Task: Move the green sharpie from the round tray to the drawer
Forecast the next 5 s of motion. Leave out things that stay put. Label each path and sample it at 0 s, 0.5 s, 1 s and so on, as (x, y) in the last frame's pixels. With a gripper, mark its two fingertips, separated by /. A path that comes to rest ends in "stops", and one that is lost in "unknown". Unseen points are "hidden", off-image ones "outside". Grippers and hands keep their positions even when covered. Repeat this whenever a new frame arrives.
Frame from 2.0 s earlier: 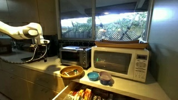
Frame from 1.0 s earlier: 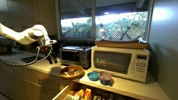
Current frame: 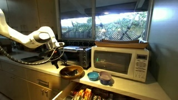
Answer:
gripper: (66, 66)/(59, 68) (70, 65)/(61, 68) (76, 66)/(67, 68) (78, 68)/(69, 69) (78, 66)/(70, 68) (78, 68)/(71, 70) (79, 67)/(71, 69) (78, 71)/(74, 72) (78, 72)/(75, 72) (76, 71)/(73, 72) (74, 73)/(71, 74)

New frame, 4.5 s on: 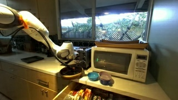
green sharpie: (75, 72) (74, 72) (73, 72) (72, 72) (70, 71) (70, 76) (74, 93) (89, 98) hidden hidden hidden
gripper: (76, 71)/(73, 71) (74, 73)/(71, 73) (73, 75)/(70, 75) (73, 70)/(71, 71) (72, 68)/(69, 68) (73, 75)/(70, 75) outside outside outside outside outside

